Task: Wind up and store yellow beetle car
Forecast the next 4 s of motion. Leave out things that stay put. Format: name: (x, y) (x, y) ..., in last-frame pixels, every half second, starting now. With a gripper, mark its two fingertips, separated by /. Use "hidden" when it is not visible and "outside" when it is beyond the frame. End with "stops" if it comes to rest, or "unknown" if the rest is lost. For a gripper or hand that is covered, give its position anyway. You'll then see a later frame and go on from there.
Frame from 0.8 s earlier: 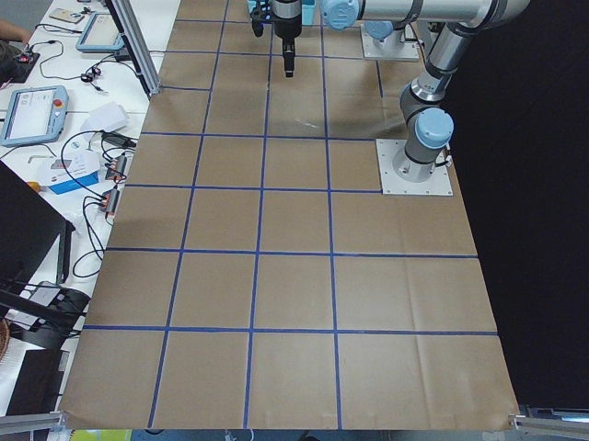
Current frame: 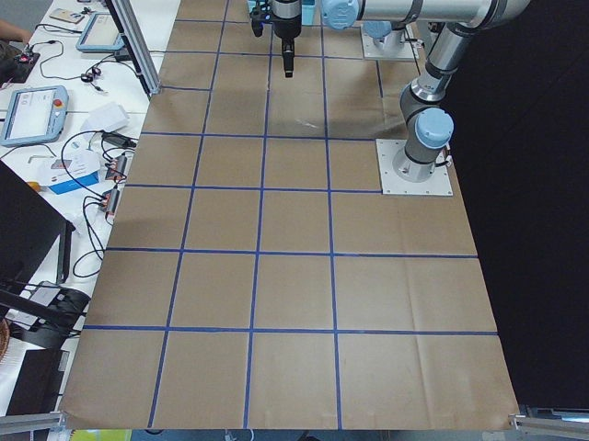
robot's right gripper: (287, 5)/outside (288, 6)/outside outside outside outside outside outside stops

